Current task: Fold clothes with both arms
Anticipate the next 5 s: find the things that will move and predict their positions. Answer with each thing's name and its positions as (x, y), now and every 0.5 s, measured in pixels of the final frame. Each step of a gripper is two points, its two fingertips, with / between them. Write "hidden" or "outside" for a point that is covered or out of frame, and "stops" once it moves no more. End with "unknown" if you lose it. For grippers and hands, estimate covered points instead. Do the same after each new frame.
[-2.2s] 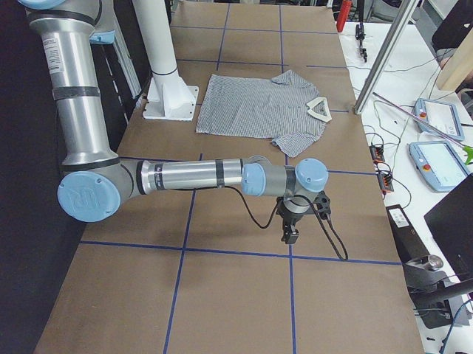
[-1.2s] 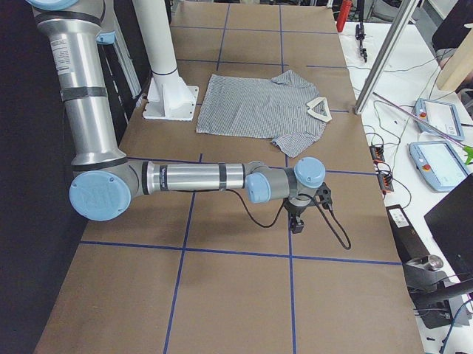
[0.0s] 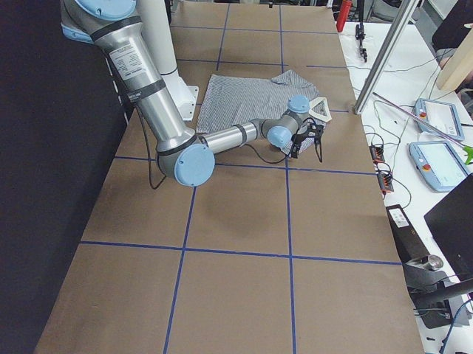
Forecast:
robot's left gripper: (273, 6)/(270, 11) (273, 6)/(270, 10) (273, 6)/(270, 10) (273, 5)/(270, 10) (271, 6)/(269, 10) (272, 5)/(269, 10) (272, 8)/(269, 10) (277, 17)/(274, 18) (282, 48)/(282, 53) (287, 65)/(288, 71) (289, 69)/(289, 75)
robot's right gripper: (299, 145)/(296, 158) (297, 150)/(294, 159) (294, 152)/(292, 160) (293, 152)/(293, 152) (297, 131)/(297, 132) (301, 118)/(301, 118) (304, 115)/(302, 120) (299, 101)/(295, 115) (284, 100)/(279, 117) (280, 100)/(276, 116) (280, 100)/(276, 117)

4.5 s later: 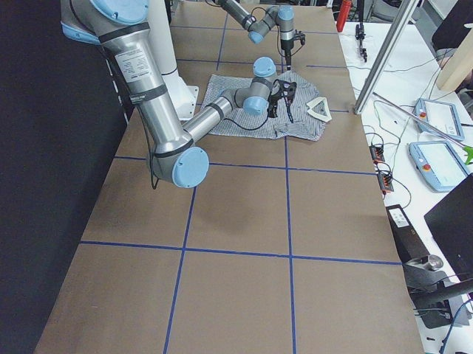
robot's left gripper: (287, 65)/(288, 72) (289, 69)/(290, 75) (290, 73)/(290, 73) (292, 75)/(292, 75) (293, 90)/(293, 90) (294, 91)/(295, 92) (277, 78)/(278, 82) (263, 75)/(264, 78) stops
robot's right gripper: (280, 100)/(276, 116) (280, 100)/(276, 117) (280, 101)/(275, 118) (280, 101)/(275, 118) (280, 101)/(275, 118) (280, 101)/(275, 118) (265, 102)/(258, 118) (225, 112)/(216, 124) (208, 122)/(199, 130) (204, 124)/(196, 131) (203, 127)/(197, 132)

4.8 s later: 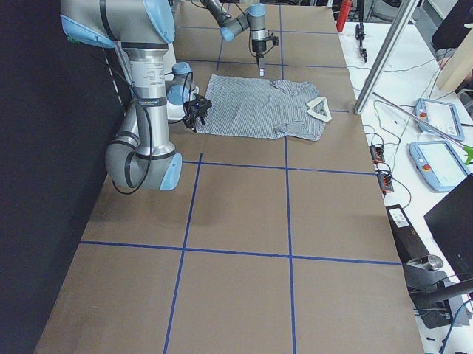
robot's left gripper: (260, 74)/(262, 77) (261, 73)/(262, 76) (257, 68)/(259, 72) (233, 72)/(235, 76) (219, 72)/(221, 78) (213, 74)/(214, 80) (212, 76)/(213, 79) (212, 77)/(212, 77) (198, 71)/(198, 71) (204, 68)/(204, 68) (243, 71)/(243, 71)
robot's right gripper: (204, 126)/(196, 132) (200, 130)/(199, 131) (199, 128)/(199, 128) (199, 124)/(199, 125) (199, 125)/(199, 125) (199, 125)/(199, 125) (199, 125)/(199, 125) (199, 124)/(199, 125) (192, 125)/(192, 125) (207, 119)/(206, 119) (250, 117)/(250, 117)

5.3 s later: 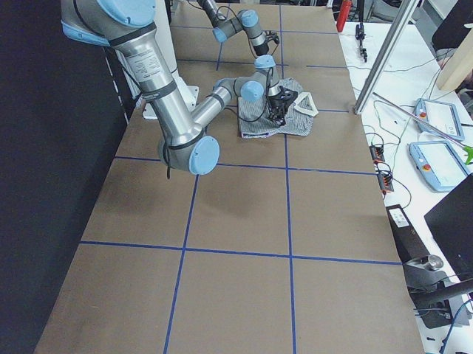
robot's left gripper: (268, 73)/(269, 73) (287, 75)/(287, 76) (293, 77)/(293, 77) (292, 76)/(293, 78) (292, 73)/(293, 76) (291, 70)/(292, 73) (291, 69)/(293, 72) (292, 68)/(294, 71) stops
robot's right gripper: (281, 124)/(280, 124) (305, 130)/(305, 130) (310, 130)/(310, 130) (312, 127)/(307, 132) (307, 123)/(300, 131) (277, 123)/(270, 133) (265, 126)/(257, 136) (262, 128)/(255, 137) (260, 131)/(255, 137) (259, 132)/(257, 135) (260, 131)/(254, 138)

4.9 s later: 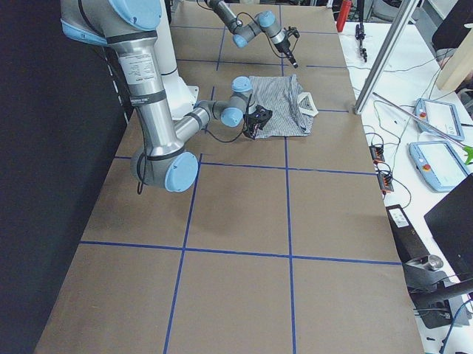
striped polo shirt with cream collar: (280, 107) (280, 107) (280, 107) (280, 107) (273, 111) (256, 119) (238, 124) (220, 128) (218, 128) (218, 128) (222, 126)
robot's left gripper: (294, 66)/(296, 69) (295, 66)/(296, 69) (295, 66)/(296, 69) (295, 65)/(297, 68) (295, 64)/(297, 67) (291, 62)/(293, 65) (269, 69)/(271, 70) (252, 76)/(254, 78) (234, 87)/(237, 90) (231, 88)/(235, 92) (227, 90)/(229, 94)
robot's right gripper: (260, 131)/(255, 138) (260, 131)/(254, 140) (259, 133)/(254, 140) (256, 135)/(256, 136) (249, 134)/(249, 134) (209, 134)/(209, 134) (170, 124)/(168, 127) (197, 119)/(188, 130) (237, 117)/(227, 132) (245, 117)/(236, 131) (247, 116)/(237, 130)

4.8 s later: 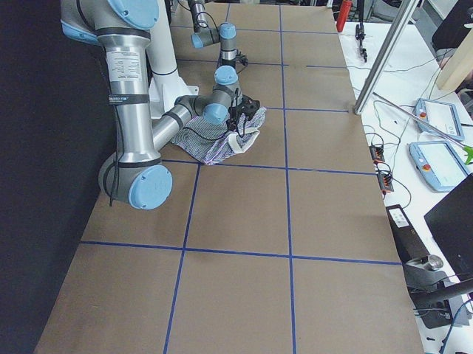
striped polo shirt with cream collar: (218, 128) (227, 123) (237, 117) (250, 110) (271, 102) stops
robot's left gripper: (228, 90)/(231, 93) (227, 91)/(228, 92) (239, 84)/(239, 84) (277, 77)/(277, 77) (309, 78)/(310, 78) (304, 64)/(306, 66) (299, 60)/(300, 62) stops
robot's right gripper: (246, 116)/(237, 131) (247, 115)/(238, 130) (251, 113)/(241, 129) (257, 105)/(247, 121) (259, 101)/(250, 118) (268, 94)/(260, 109) (264, 93)/(260, 107) (265, 95)/(262, 107) (264, 101)/(262, 112) (258, 115)/(257, 127) (255, 113)/(254, 126)

